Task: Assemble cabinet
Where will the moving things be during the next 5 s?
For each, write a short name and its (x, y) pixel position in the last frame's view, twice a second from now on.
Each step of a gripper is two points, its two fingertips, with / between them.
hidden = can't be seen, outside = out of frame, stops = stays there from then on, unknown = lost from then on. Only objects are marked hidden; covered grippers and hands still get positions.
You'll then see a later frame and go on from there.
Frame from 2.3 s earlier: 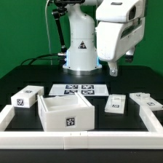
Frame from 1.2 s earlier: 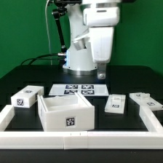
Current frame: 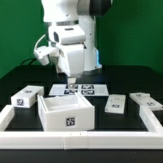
white cabinet body: (66, 113) (66, 113) (66, 113) (65, 112) (63, 112) (70, 112) (90, 115) (103, 118) (111, 119) (118, 119) (126, 119)
gripper: (69, 88)/(60, 80) (70, 98)/(62, 88) (71, 105)/(65, 93) (69, 102)/(66, 96) (67, 99)/(67, 99) (71, 100)/(71, 99) (100, 103)/(99, 102) (105, 105)/(105, 104) (119, 107)/(119, 106) (133, 107)/(133, 107) (134, 111)/(131, 104)

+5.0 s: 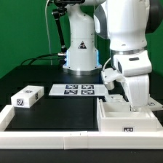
white cabinet door: (147, 101) (147, 101) (147, 101) (147, 101) (147, 101) (147, 101) (146, 101) (134, 95) (121, 89) (125, 91) (126, 92)
gripper: (134, 111)/(131, 104) (133, 100)/(126, 90) (142, 92)/(134, 84) (143, 95)/(134, 88) (150, 101)/(141, 93) (149, 101)/(141, 95) (144, 99)/(143, 98) (139, 96)/(138, 95) (120, 86)/(119, 86) (122, 89)/(122, 88) (124, 89)/(124, 89)

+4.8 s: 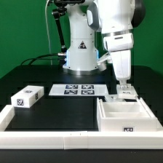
white cabinet door: (126, 92) (126, 92) (127, 92) (128, 94) (128, 95) (129, 96) (129, 97) (130, 100) (130, 101) (132, 105) (133, 109)
gripper: (124, 89)/(124, 89) (124, 89)/(124, 89) (125, 90)/(125, 89) (125, 91)/(125, 90) (125, 91)/(125, 90) (126, 94)/(126, 93) (126, 93)/(126, 93) (127, 96)/(127, 95) (127, 98)/(127, 97) (129, 103)/(128, 102) (130, 107)/(130, 106)

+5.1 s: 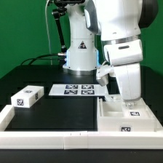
white cabinet door: (118, 103) (118, 103) (118, 103) (118, 103) (118, 103) (118, 103) (118, 103) (118, 103) (118, 103) (118, 103) (116, 99)
gripper: (130, 107)/(130, 106) (130, 107)/(129, 105) (125, 93)/(123, 86) (123, 92)/(120, 84) (123, 92)/(117, 85) (124, 93)/(116, 85) (124, 96)/(115, 88) (124, 103)/(115, 93) (122, 103)/(116, 96) (119, 100)/(118, 99) (117, 98)/(117, 97)

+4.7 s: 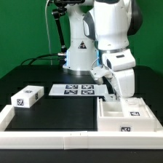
white cabinet door: (118, 103) (114, 97) (107, 89) (108, 89) (108, 90) (109, 90) (109, 91) (109, 92) (109, 94) stops
gripper: (119, 100)/(118, 99) (116, 94)/(116, 93) (110, 85)/(110, 85) (109, 85)/(109, 85) (110, 86)/(110, 85) (111, 86)/(111, 86) (111, 86)/(111, 86) (111, 88)/(111, 87) (111, 90)/(111, 89) stops

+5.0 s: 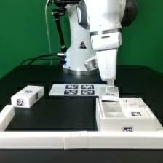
white cabinet door: (109, 94) (109, 95) (110, 96) (110, 97) (111, 98) (111, 101) (112, 105) (114, 108) (114, 110) stops
gripper: (112, 90)/(112, 89) (111, 90)/(111, 89) (111, 91)/(111, 90) (111, 93)/(110, 92) (112, 94)/(112, 93) (112, 95)/(112, 94) (113, 101)/(113, 100) (115, 106)/(114, 105) (115, 106)/(114, 105) (115, 109)/(112, 100) (108, 95)/(108, 89)

